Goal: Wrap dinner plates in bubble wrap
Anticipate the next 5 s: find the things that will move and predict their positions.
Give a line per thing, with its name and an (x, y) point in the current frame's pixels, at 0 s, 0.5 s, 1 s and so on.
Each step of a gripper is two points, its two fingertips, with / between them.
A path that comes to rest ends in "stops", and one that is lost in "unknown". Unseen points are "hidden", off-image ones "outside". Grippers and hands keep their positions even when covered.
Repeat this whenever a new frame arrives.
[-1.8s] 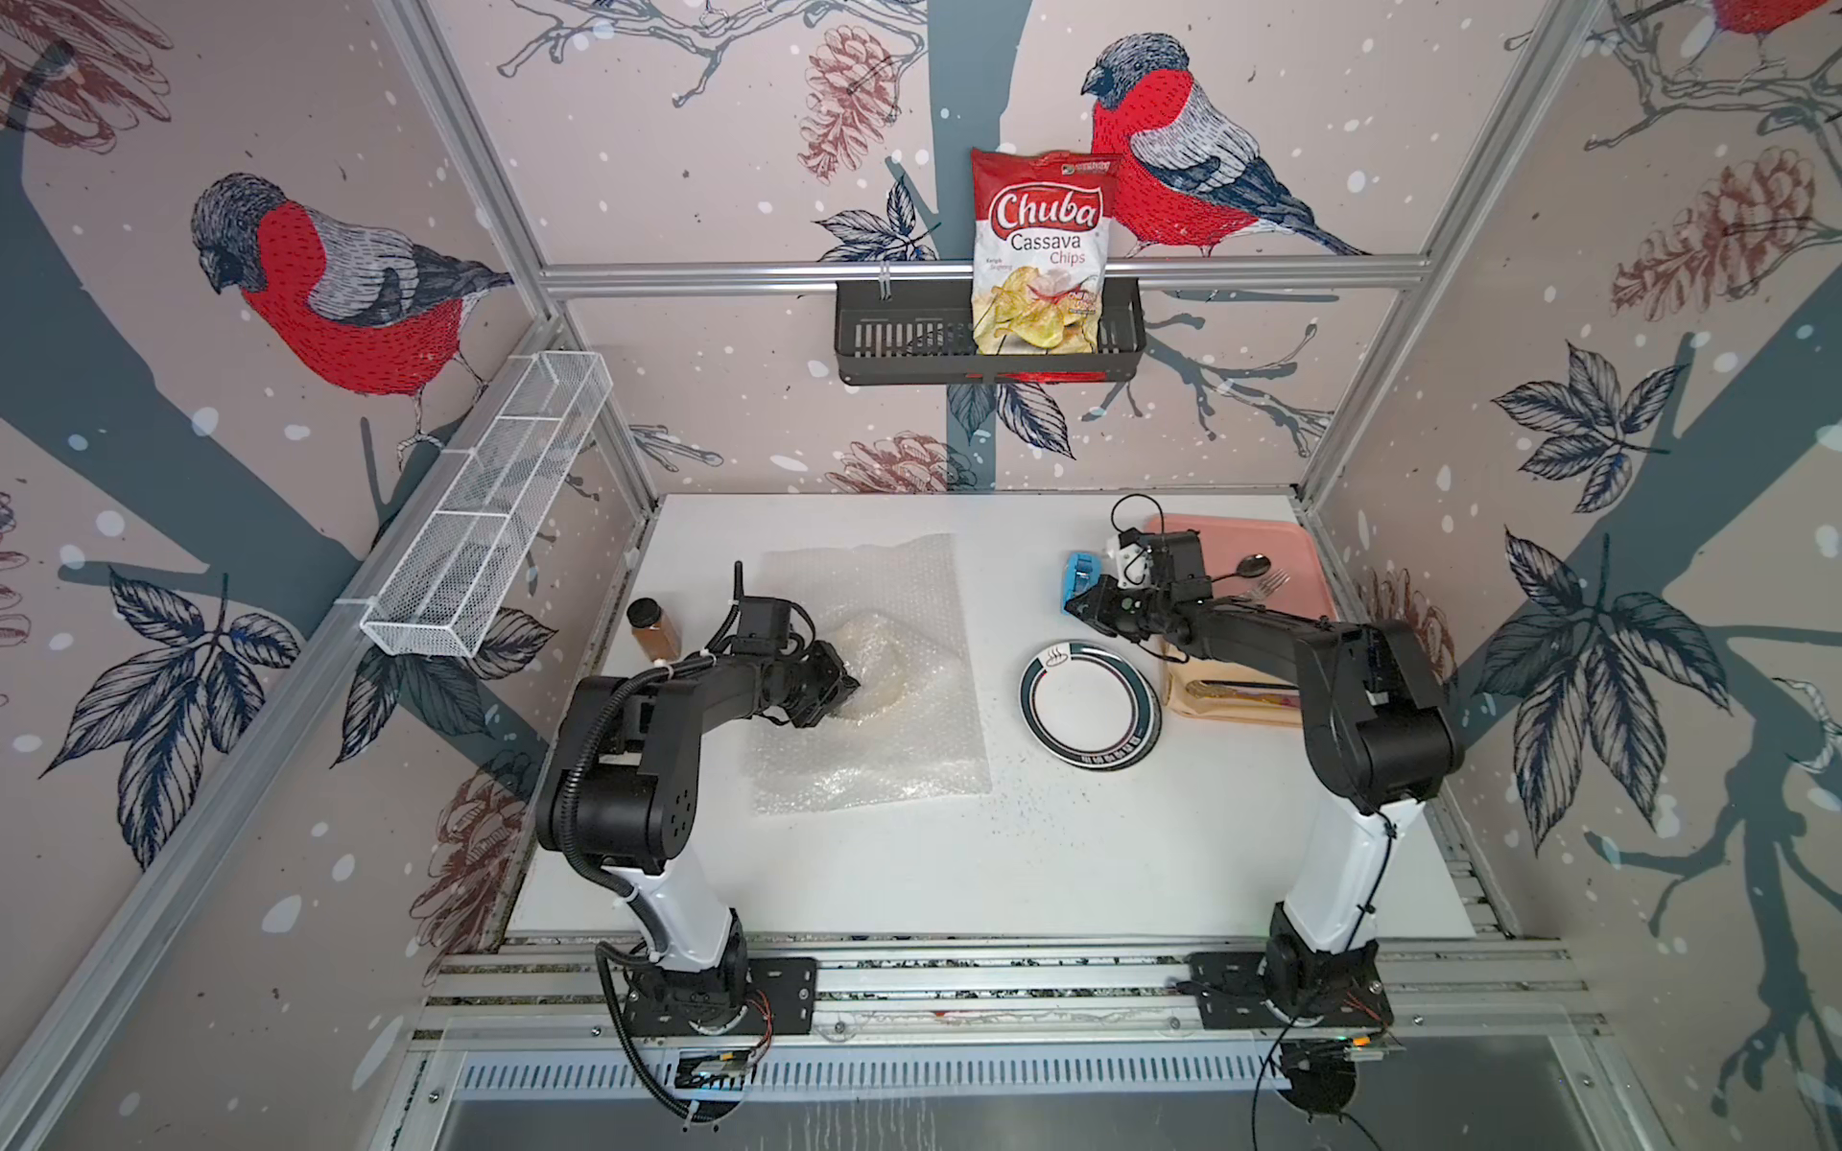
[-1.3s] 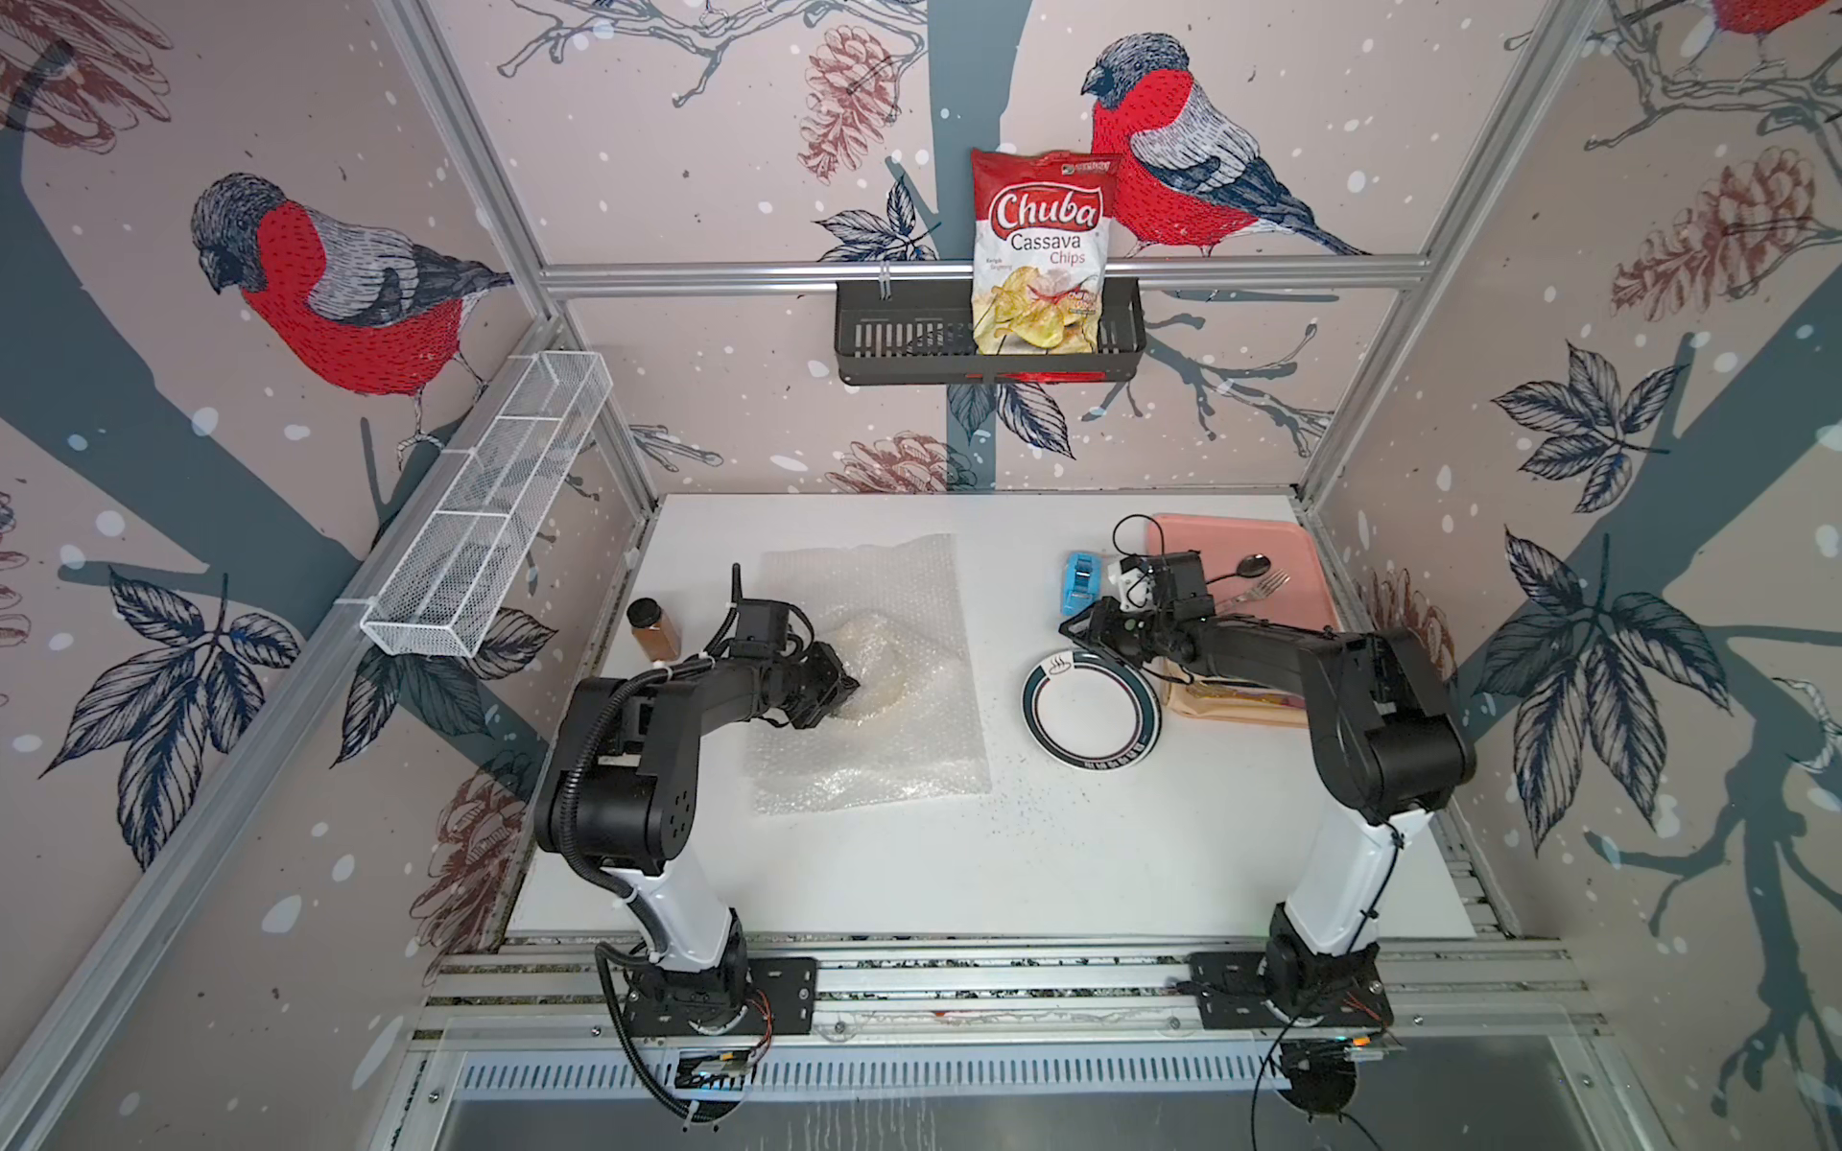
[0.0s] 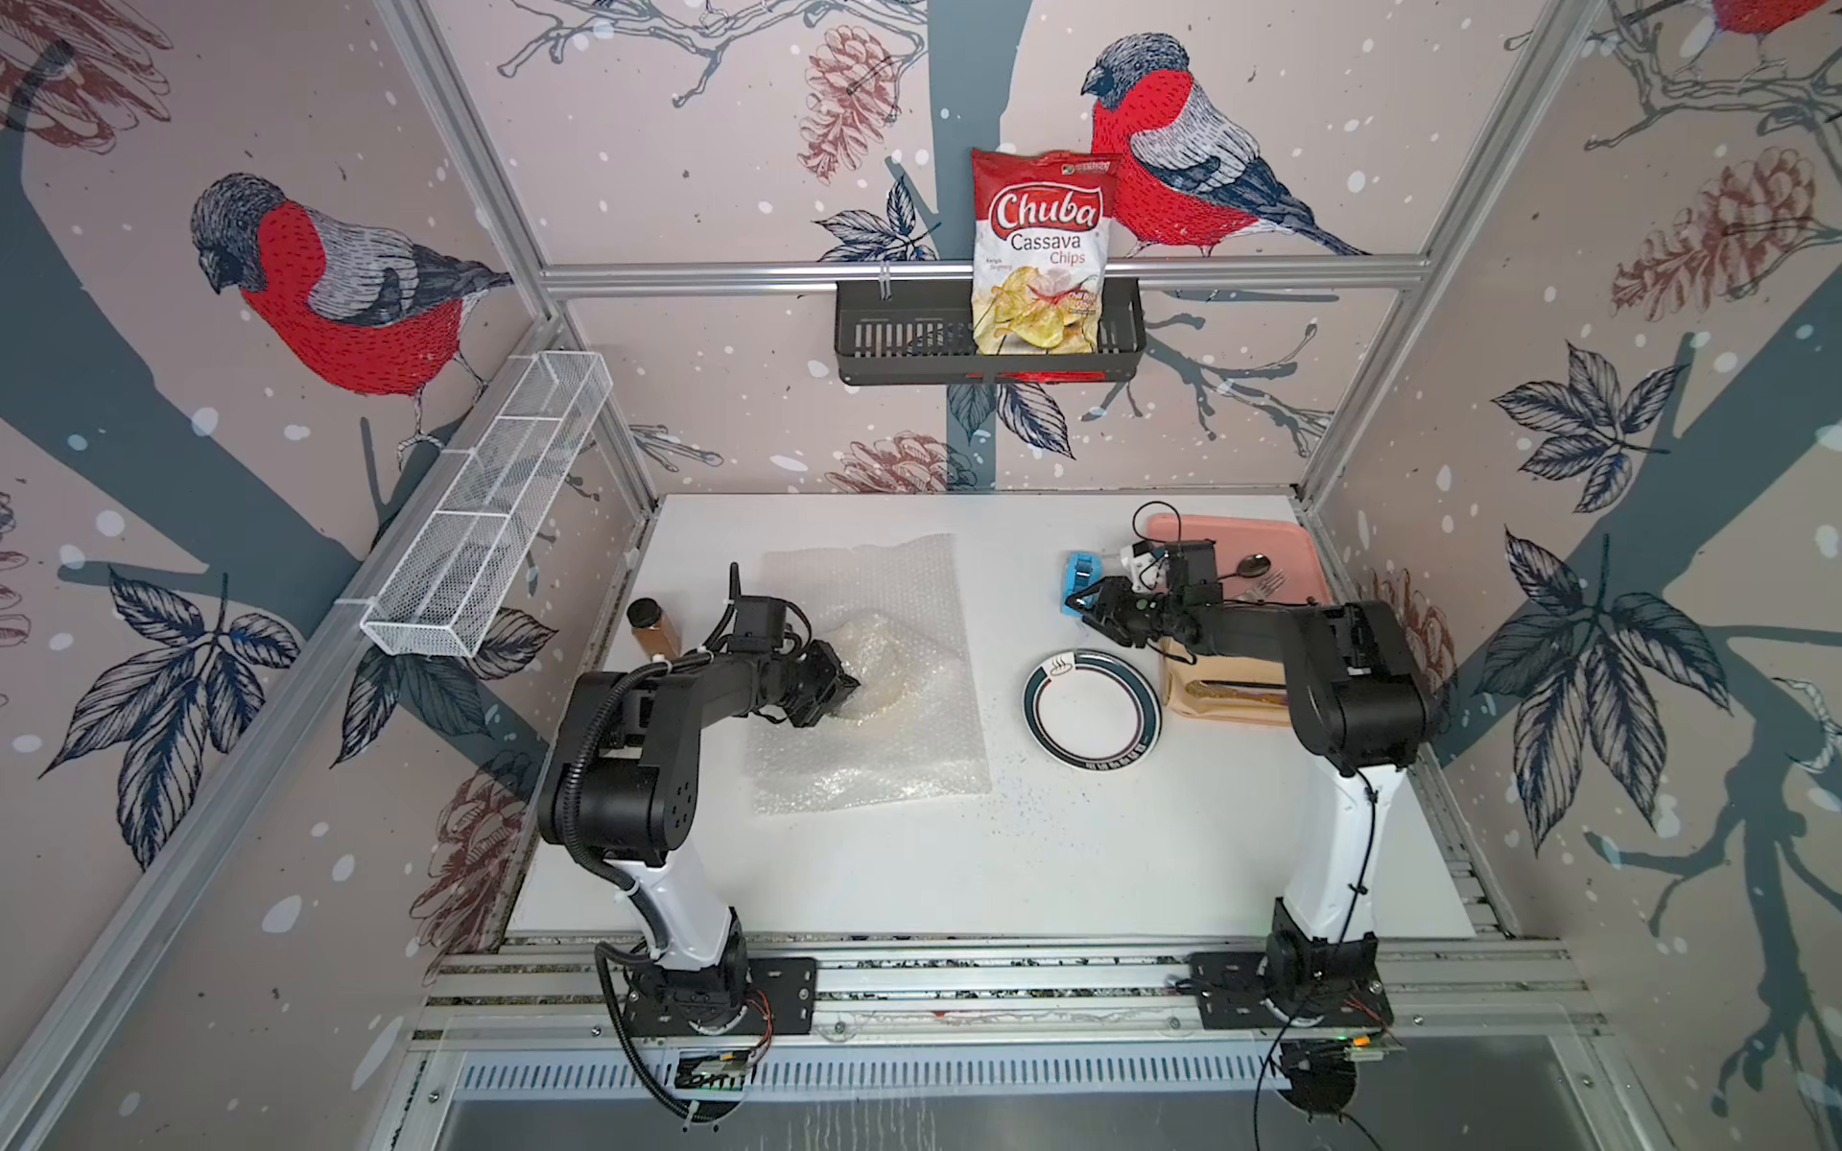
robot's right gripper: (1068, 602)/(1082, 617) (1069, 604)/(1077, 613) (1072, 611)/(1074, 612) (1069, 598)/(1069, 598) (1066, 625)/(1066, 625) (1078, 634)/(1078, 634) (1098, 647)/(1098, 647) (1074, 582)/(1074, 582) (921, 665)/(921, 665) (874, 667)/(874, 667) (865, 686)/(865, 686)

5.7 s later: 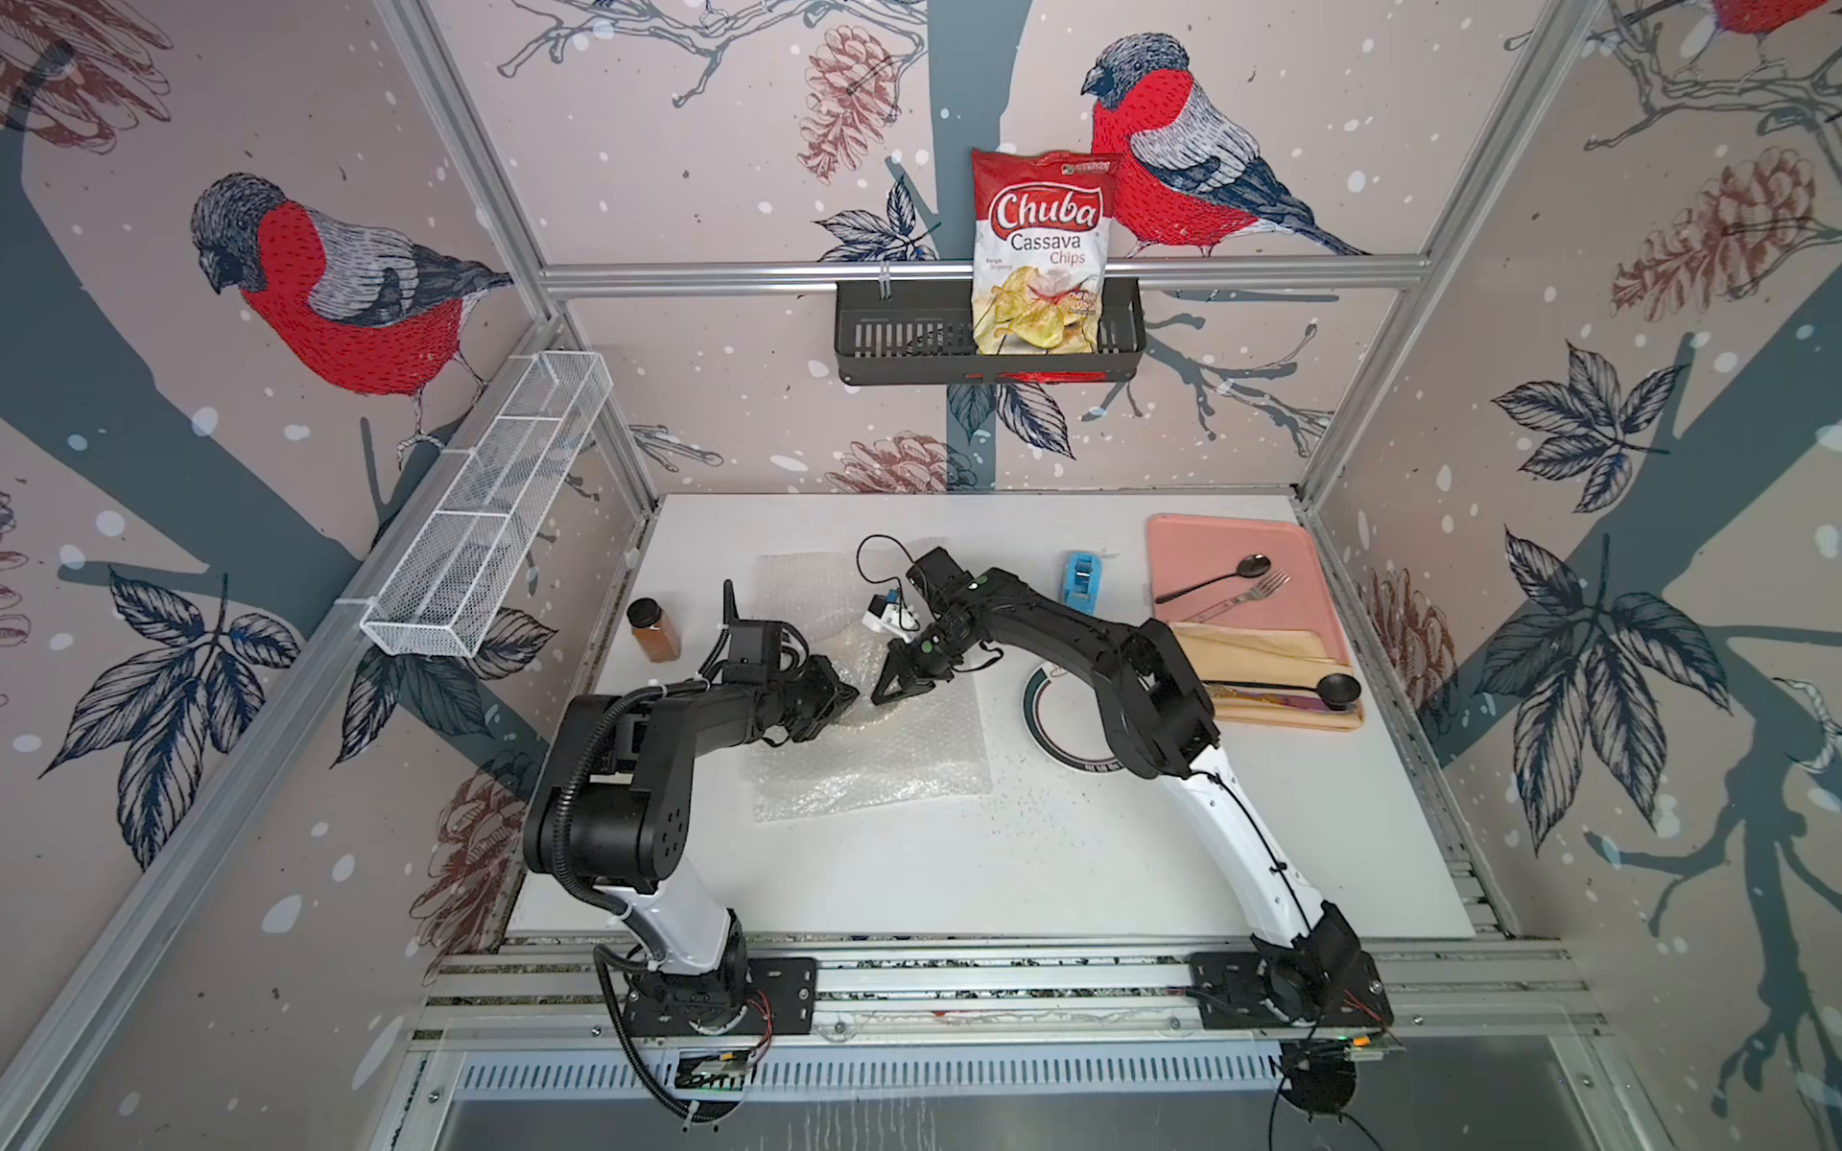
robot's right gripper: (875, 701)/(875, 701) (875, 704)/(875, 704) (875, 702)/(875, 702) (876, 702)/(876, 702) (894, 702)/(900, 701) (892, 674)/(898, 673) (876, 683)/(877, 683) (890, 697)/(891, 697) (887, 664)/(888, 664) (874, 700)/(875, 700) (879, 712)/(880, 712)

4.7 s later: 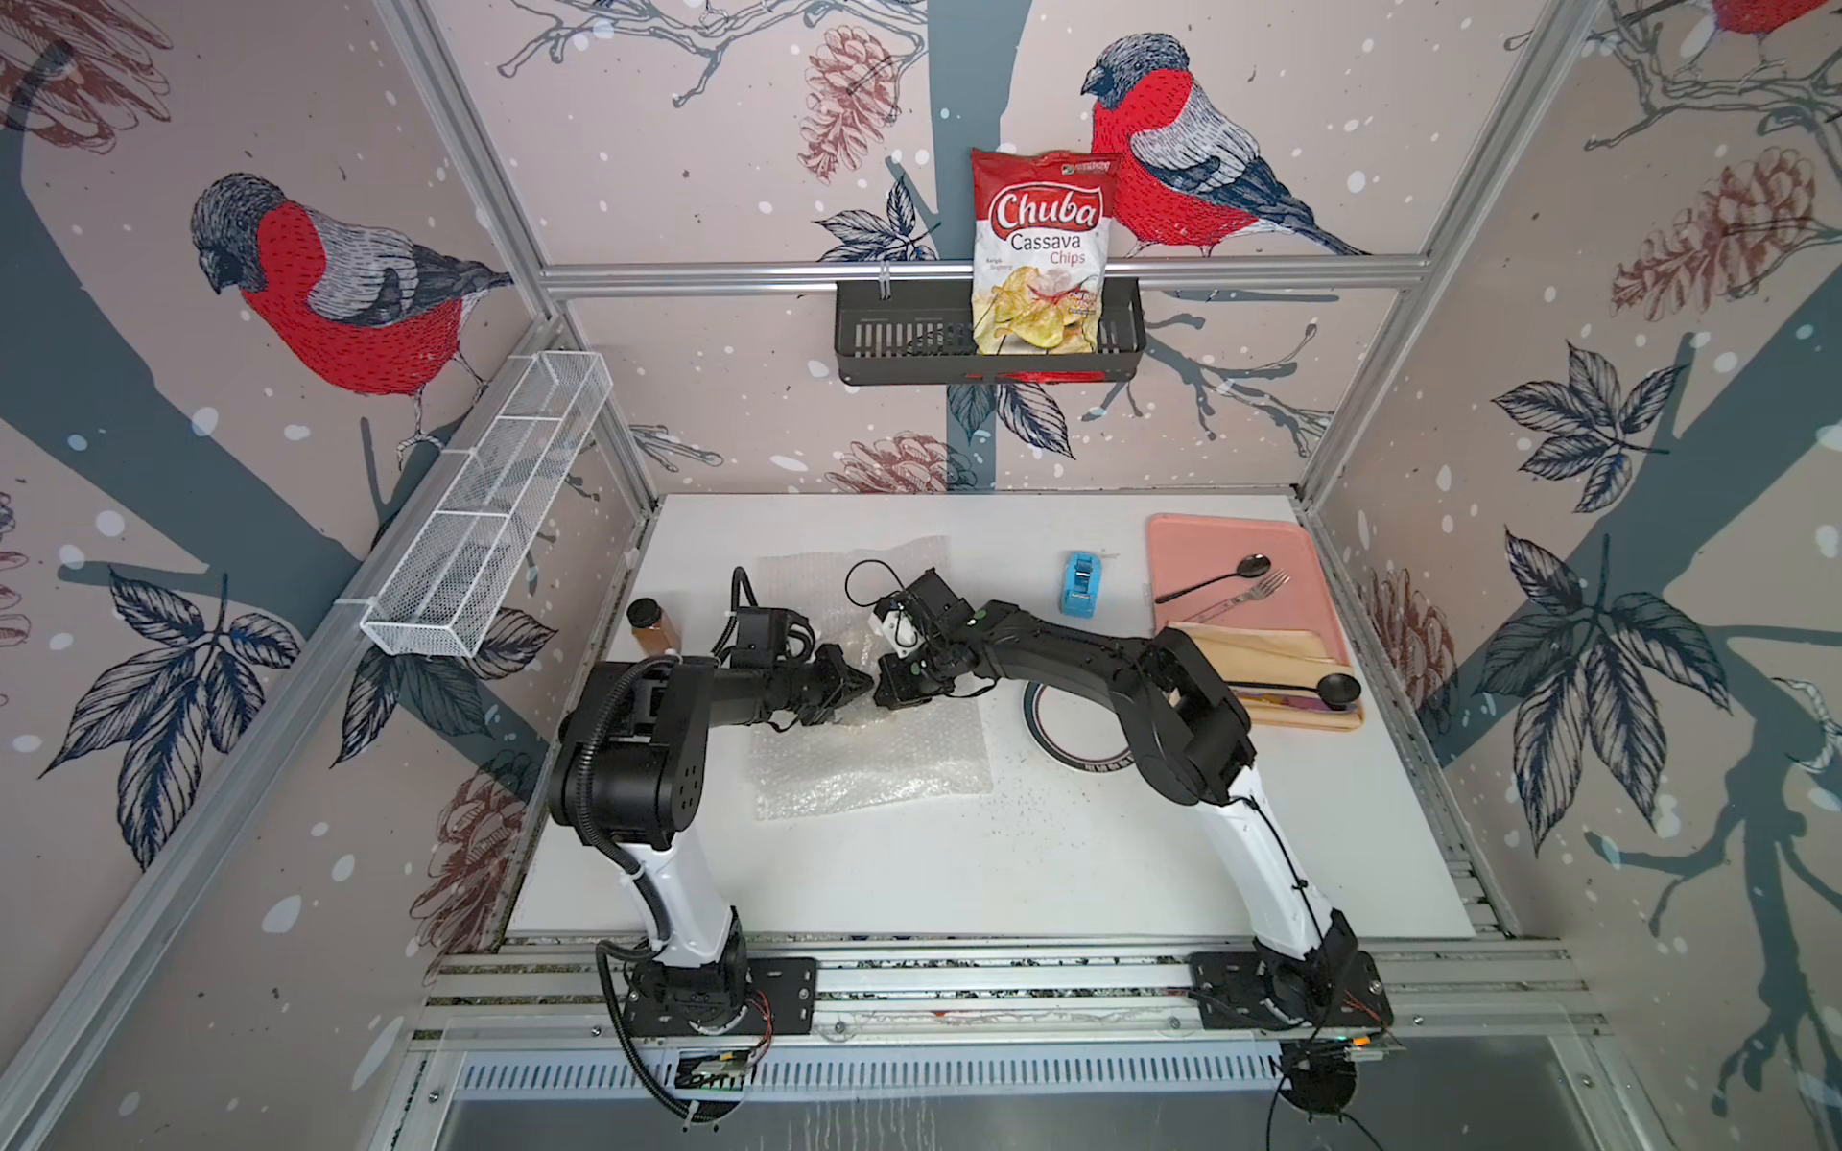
robot's right gripper: (874, 703)/(875, 703) (881, 716)/(881, 716) (899, 725)/(901, 724) (906, 722)/(915, 720) (925, 688)/(940, 690) (895, 705)/(911, 708) (886, 713)/(902, 718) (887, 710)/(901, 715) (868, 690)/(869, 690) (872, 712)/(872, 712) (871, 727)/(871, 727)

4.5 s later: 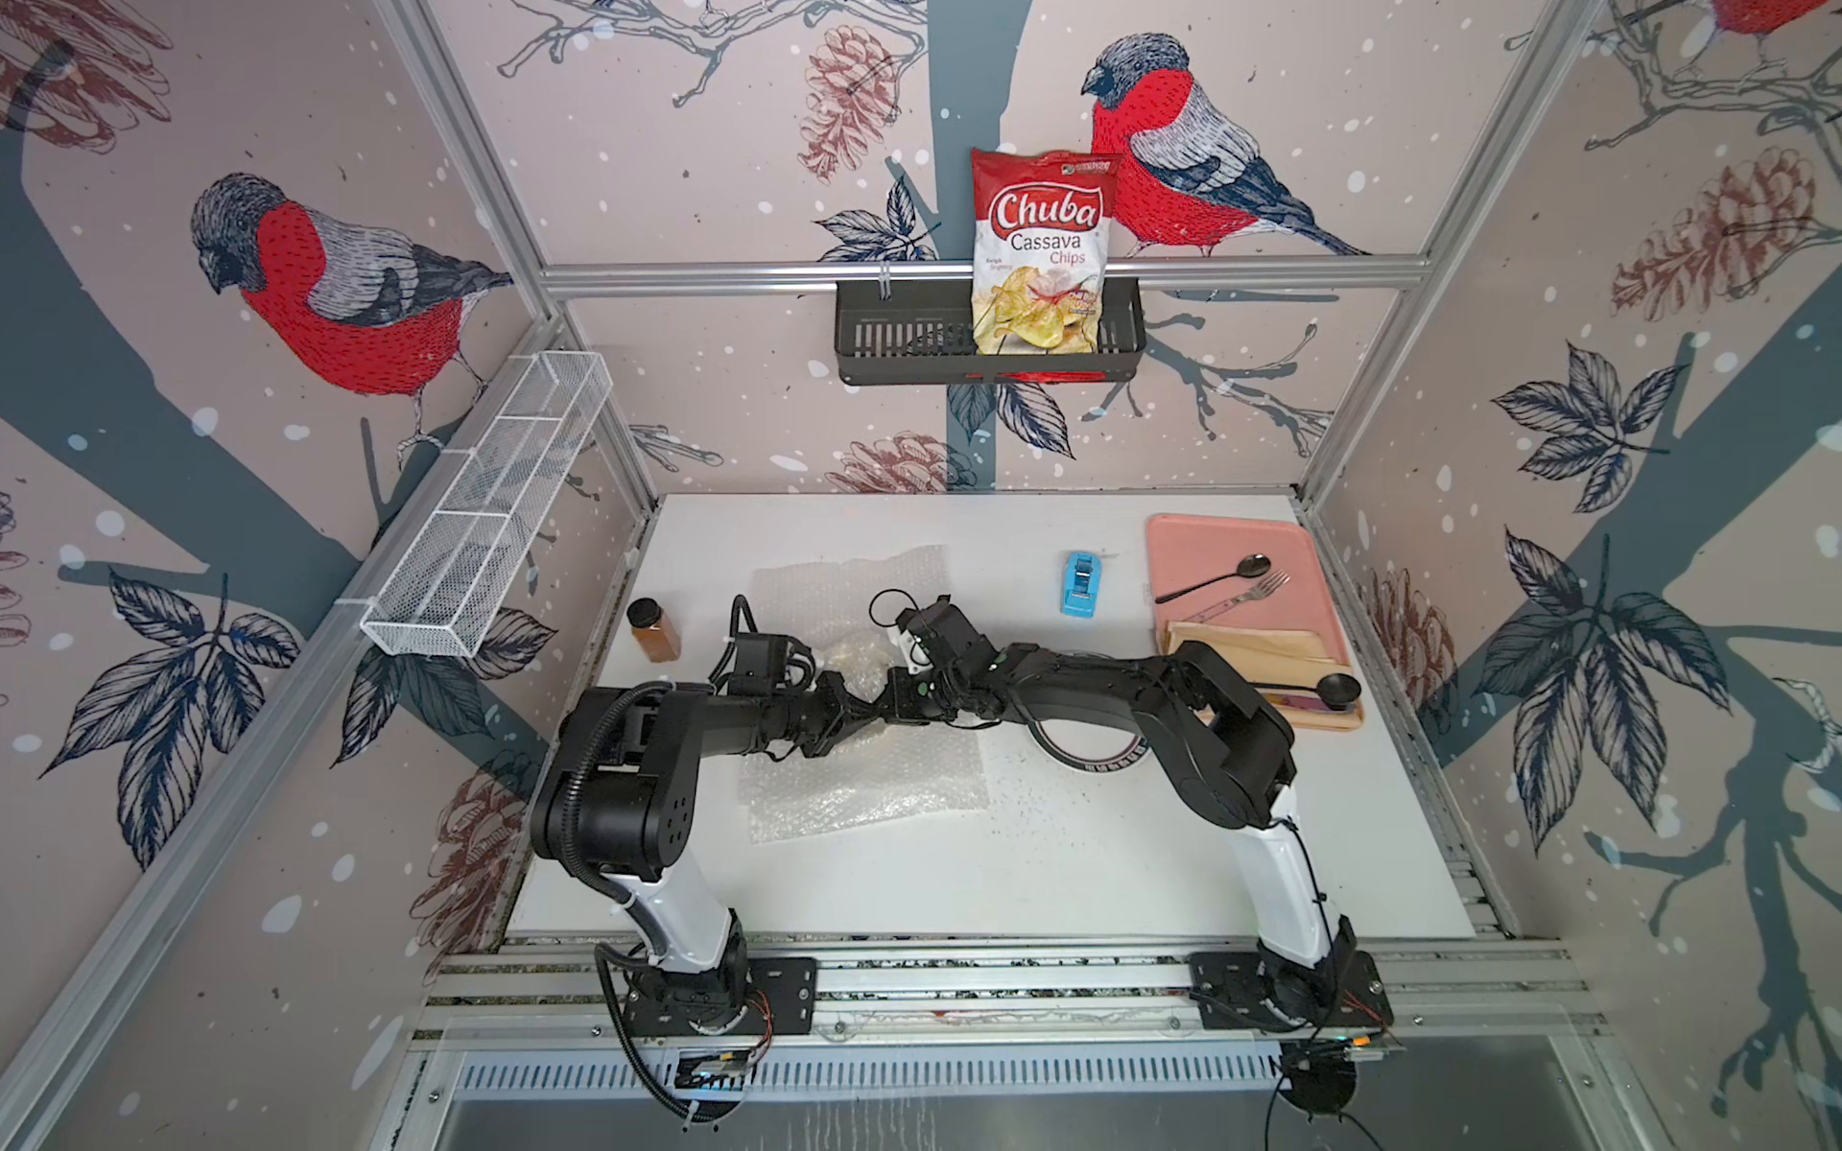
robot's left gripper: (874, 714)/(874, 714) (875, 714)/(875, 714) (874, 714)/(874, 714) (870, 712)/(870, 712) (867, 701)/(867, 701) (867, 713)/(867, 713) (867, 715)/(867, 715) (868, 717)/(868, 717) (828, 683)/(831, 678) (820, 675)/(821, 673) (839, 685)/(839, 685)
robot's right gripper: (873, 712)/(873, 712) (871, 728)/(871, 728) (890, 725)/(890, 725) (918, 715)/(918, 715) (893, 644)/(911, 641) (868, 669)/(881, 666) (891, 656)/(907, 654) (876, 676)/(880, 676) (897, 666)/(899, 666) (894, 657)/(896, 658) (905, 668)/(907, 668)

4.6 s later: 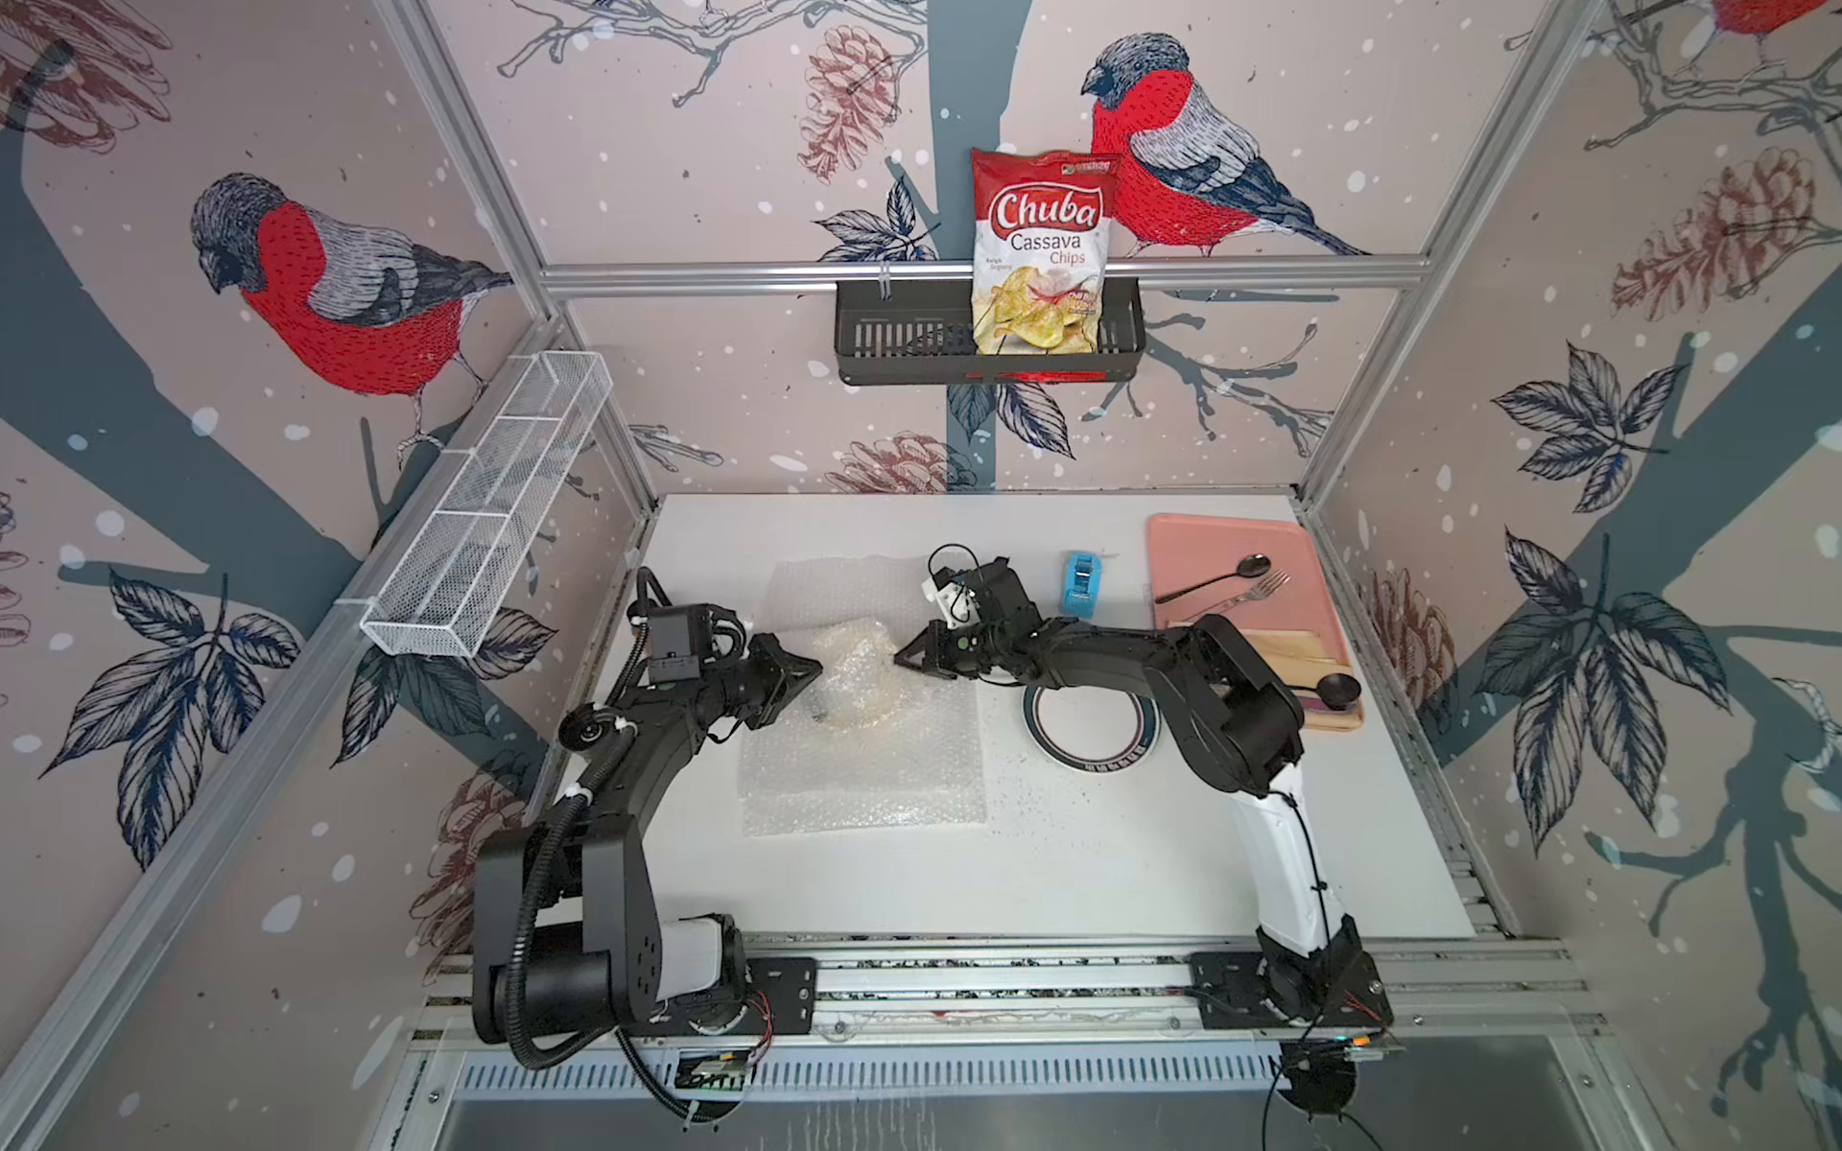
bubble-wrapped cream plate: (852, 673) (865, 691) (879, 708) (892, 725) stops
robot's left gripper: (819, 665)/(820, 665) (842, 683)/(842, 683) (864, 720)/(864, 720) (875, 757)/(875, 757) stops
robot's right gripper: (895, 661)/(897, 661) (908, 670)/(909, 670) (932, 710)/(934, 711) (937, 713)/(947, 714) (915, 690)/(923, 689) (863, 744)/(865, 743) (881, 772)/(882, 772) (881, 784)/(883, 782) stops

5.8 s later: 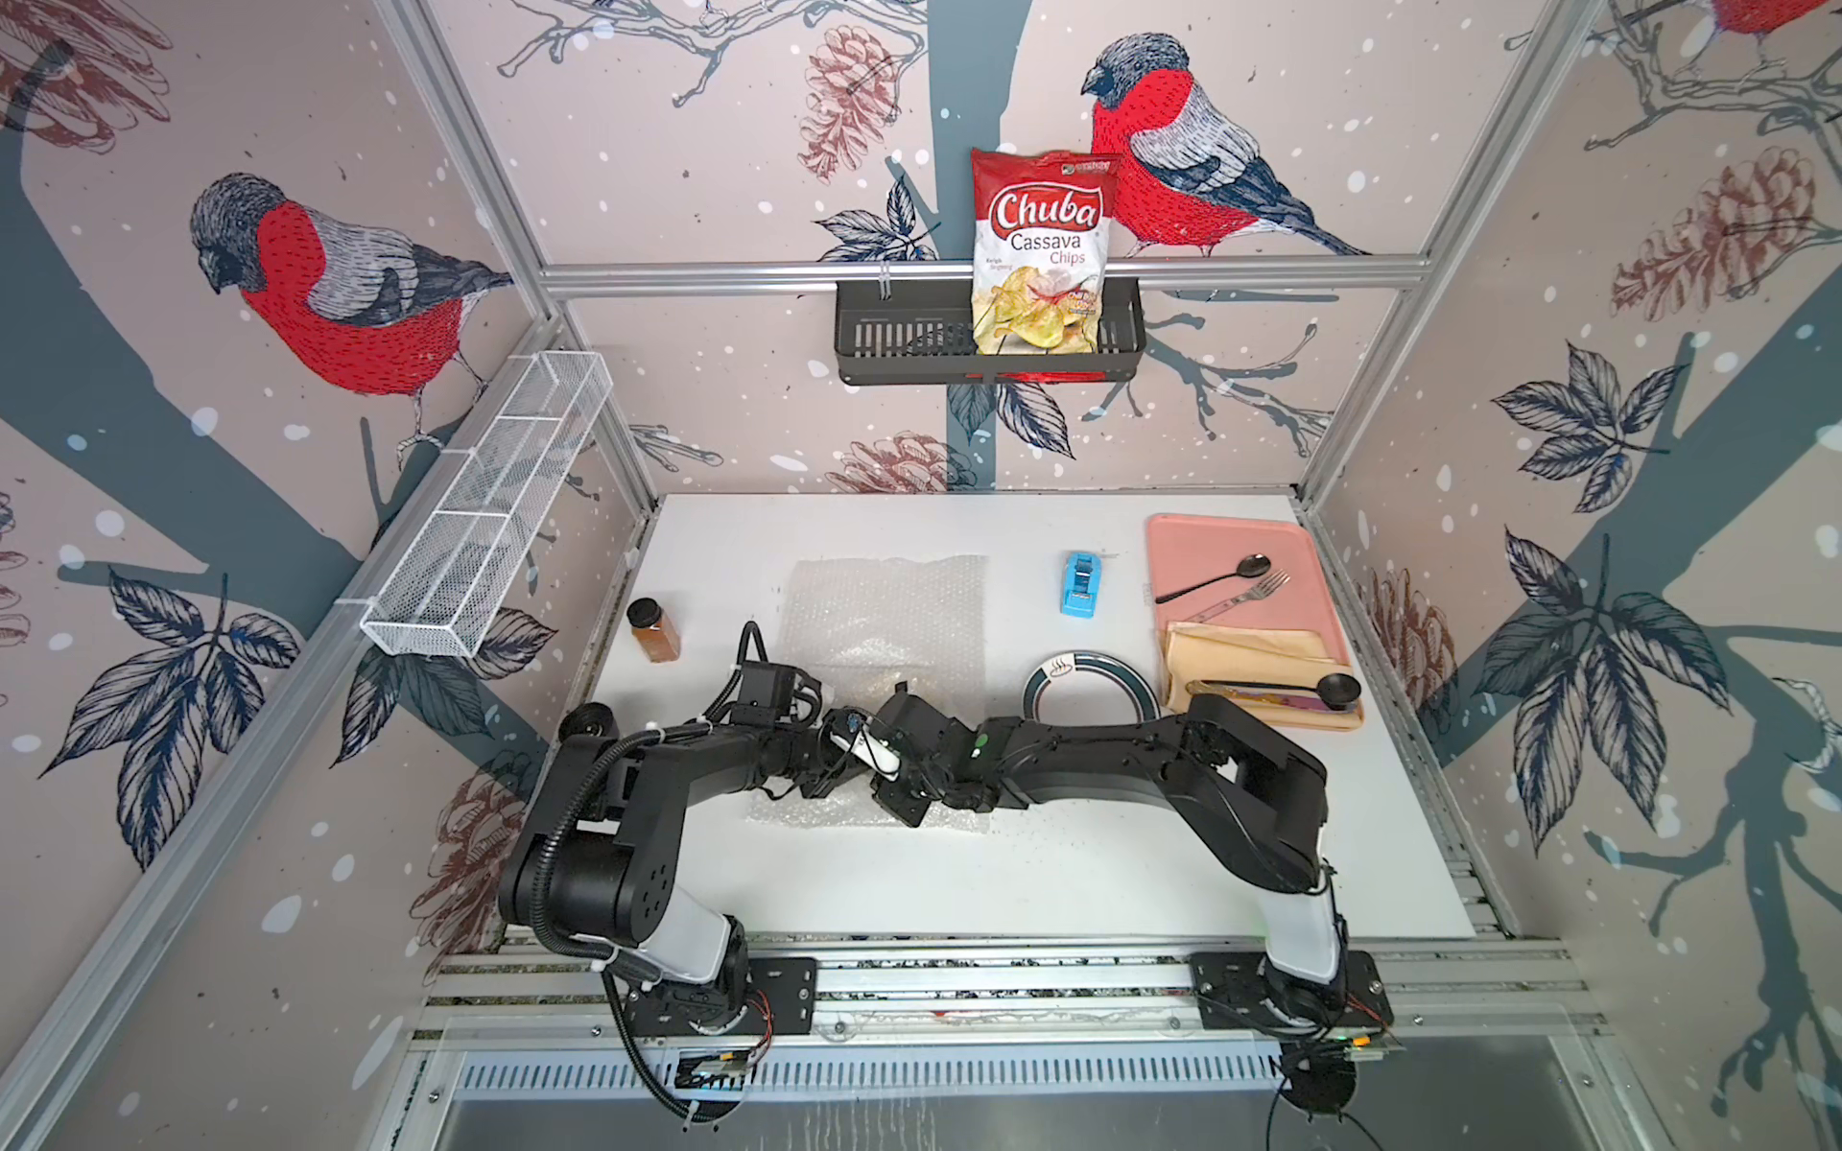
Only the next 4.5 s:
robot's right gripper: (876, 790)/(884, 774) (878, 788)/(886, 771) (888, 796)/(897, 777) (898, 796)/(906, 777) (875, 782)/(877, 779) (884, 792)/(885, 790) (878, 784)/(879, 783) (884, 771)/(889, 767) (915, 706)/(931, 697) (909, 700)/(932, 692)

